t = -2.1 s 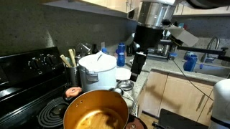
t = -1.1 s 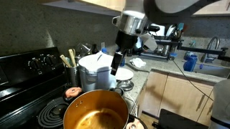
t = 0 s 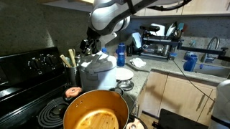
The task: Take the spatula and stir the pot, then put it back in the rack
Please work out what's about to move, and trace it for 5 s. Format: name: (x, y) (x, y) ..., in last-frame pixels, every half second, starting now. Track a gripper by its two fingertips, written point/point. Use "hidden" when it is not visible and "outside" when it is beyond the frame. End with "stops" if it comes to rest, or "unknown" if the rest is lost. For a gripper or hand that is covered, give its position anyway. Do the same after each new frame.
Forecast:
wooden spatula: (74, 67) (74, 67) (74, 67) (74, 67) (74, 67) (74, 67) (74, 67) (74, 66) (73, 63) (73, 62) (73, 57)
gripper: (92, 47)/(84, 53) (89, 50)/(80, 56) (89, 51)/(80, 56) (85, 52)/(76, 58) (79, 49)/(70, 55) (75, 51)/(68, 55) (72, 51)/(69, 53) (71, 50)/(68, 52) (69, 45)/(65, 47) (69, 43)/(65, 45) (70, 37)/(66, 39)

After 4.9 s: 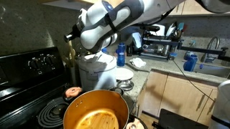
wooden spatula: (73, 58) (70, 52) (66, 48) (64, 48) (57, 47) (44, 45) (43, 50) (59, 51) (60, 53) (63, 64) (76, 86)
gripper: (70, 39)/(66, 40) (67, 28)/(63, 29) (63, 22)/(58, 23) (60, 22)/(55, 23) (55, 19)/(49, 19) (36, 9)/(28, 8) (38, 4)/(29, 1) (54, 5)/(46, 1) (54, 6)/(46, 2) (52, 18)/(45, 15) (59, 37)/(52, 36)

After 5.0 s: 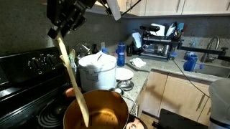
wooden spatula: (76, 86) (89, 104) (81, 104) (72, 103) (74, 106) (94, 102) (101, 97) (98, 101) (96, 105) (98, 98) (89, 89)
gripper: (59, 37)/(52, 36) (71, 65)/(65, 67) (86, 65)/(81, 68) (71, 54)/(65, 55) (61, 65)/(53, 65) (80, 69)/(74, 71) (76, 58)/(71, 61) (59, 60)/(51, 61) (68, 71)/(62, 73) (78, 65)/(73, 69) (68, 57)/(63, 60)

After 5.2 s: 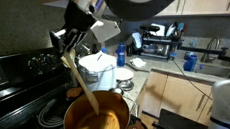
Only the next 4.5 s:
wooden spatula: (83, 86) (72, 66) (68, 55) (66, 47) (68, 48) (71, 43) (73, 40) (72, 49) (72, 58) (73, 65)
gripper: (65, 51)/(59, 54) (57, 28)/(49, 29) (51, 9)/(44, 8) (56, 14)/(50, 15) (58, 18)/(52, 19) (64, 15)/(58, 16) (64, 12)/(59, 13) (65, 22)/(60, 24) (66, 35)/(62, 37) (69, 41)/(63, 43)

